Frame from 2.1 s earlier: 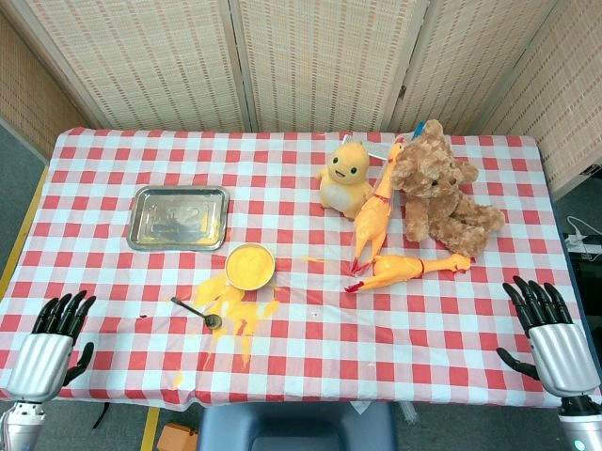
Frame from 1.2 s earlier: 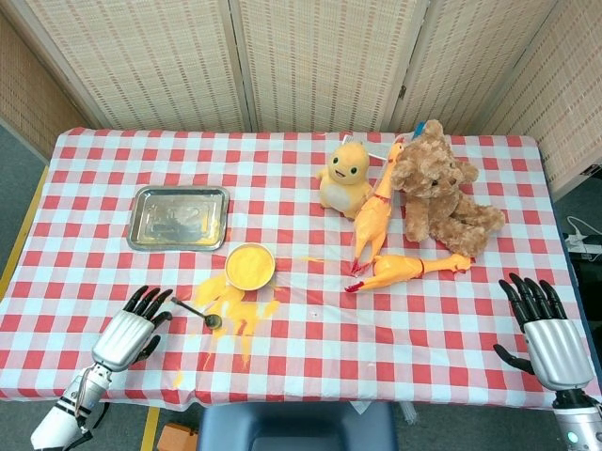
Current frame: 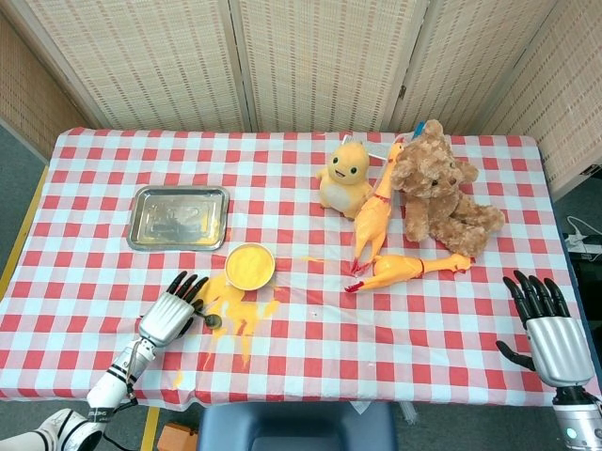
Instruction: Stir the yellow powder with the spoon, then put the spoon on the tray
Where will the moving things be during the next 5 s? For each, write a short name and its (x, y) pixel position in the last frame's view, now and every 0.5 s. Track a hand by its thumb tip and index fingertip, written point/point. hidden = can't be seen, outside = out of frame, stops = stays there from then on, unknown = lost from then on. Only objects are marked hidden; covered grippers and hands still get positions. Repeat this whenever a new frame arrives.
dark metal spoon: (198, 313) (197, 316) (194, 318) (191, 315) (192, 298) (210, 277) (230, 272) stops
left robot hand: (193, 318)/(201, 305) (195, 316)/(199, 307) (192, 317)/(198, 308) (189, 315)/(194, 305) (189, 299)/(193, 288) (207, 277)/(214, 262) (232, 268)/(242, 248) (226, 270)/(237, 253) (200, 269)/(206, 258) (207, 272)/(212, 264) (212, 274)/(218, 266)

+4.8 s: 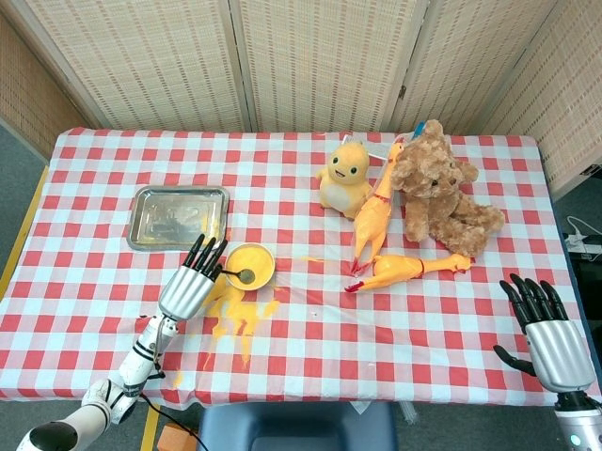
left robot hand: (214, 274)/(220, 268) (209, 273)/(215, 264) (207, 274)/(212, 264) (206, 274)/(211, 264) stops

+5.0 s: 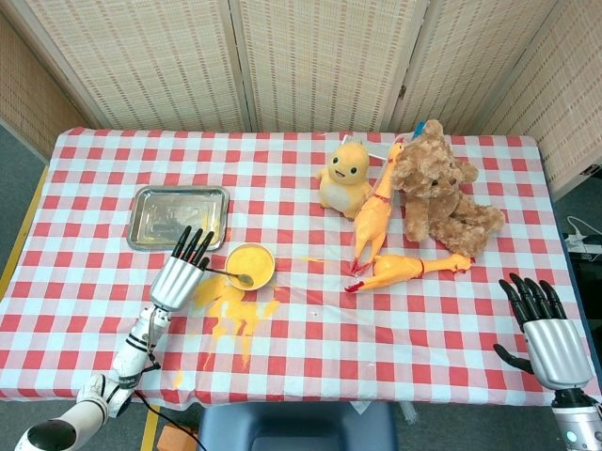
dark metal spoon: (228, 273) (226, 277) (227, 276) (231, 266) (231, 250) (231, 250) (231, 261) (230, 263) (239, 253) (241, 253) (236, 267)
left robot hand: (202, 271)/(208, 260) (201, 271)/(207, 261) (200, 269)/(206, 259) (203, 256)/(208, 246) (205, 241)/(210, 229) (208, 243)/(212, 231) (210, 253)/(214, 242) (206, 252)/(210, 241) (218, 243)/(223, 231) (219, 243)/(224, 231) (212, 259)/(215, 248)

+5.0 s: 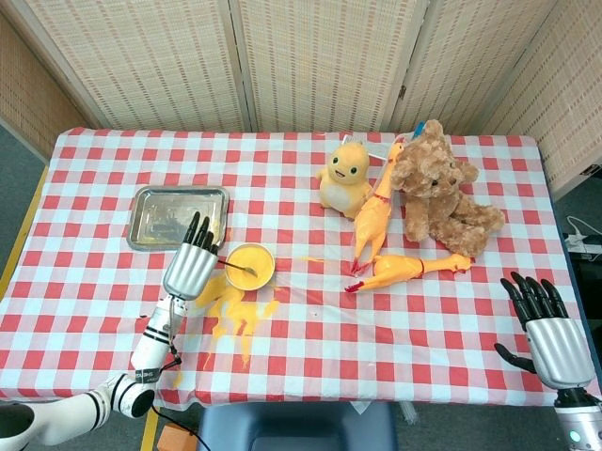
dark metal spoon: (236, 267) (238, 271) (236, 269) (231, 254) (234, 254) (226, 265) (227, 263) (235, 255) (236, 249) (234, 249) (226, 259)
left robot hand: (212, 259)/(215, 248) (213, 259)/(219, 248) (215, 258)/(220, 246) (209, 244)/(213, 231) (209, 243)/(213, 231) (202, 254)/(206, 242) (205, 251)/(209, 238) (214, 242)/(218, 229) (214, 237)/(218, 225) (212, 239)/(216, 226) (202, 248)/(205, 235)
right robot hand: (495, 345)/(500, 279) (495, 346)/(501, 280) (499, 345)/(506, 279) (503, 342)/(513, 276) (500, 343)/(510, 277) (496, 345)/(502, 279) (500, 341)/(511, 275) (505, 339)/(517, 273) (506, 339)/(519, 273) (507, 337)/(519, 272) (502, 338)/(512, 274)

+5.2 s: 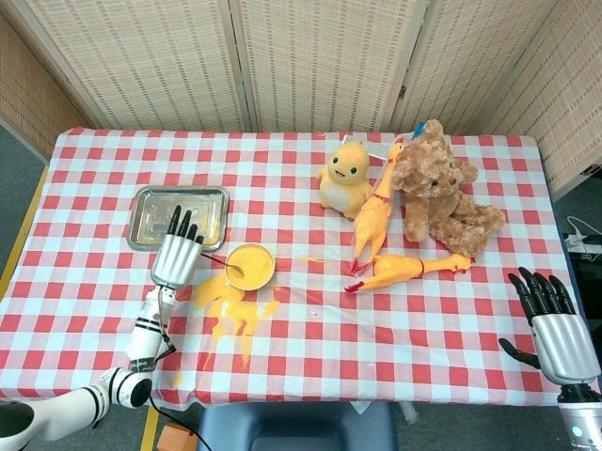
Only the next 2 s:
dark metal spoon: (222, 263) (226, 251) (196, 221) (170, 224) (173, 227)
left robot hand: (197, 253)/(200, 240) (196, 239)/(200, 226) (164, 215)/(167, 201) (138, 219)/(142, 205) (144, 224)/(149, 200)
right robot hand: (499, 339)/(509, 274) (501, 340)/(511, 274) (510, 336)/(522, 271) stops

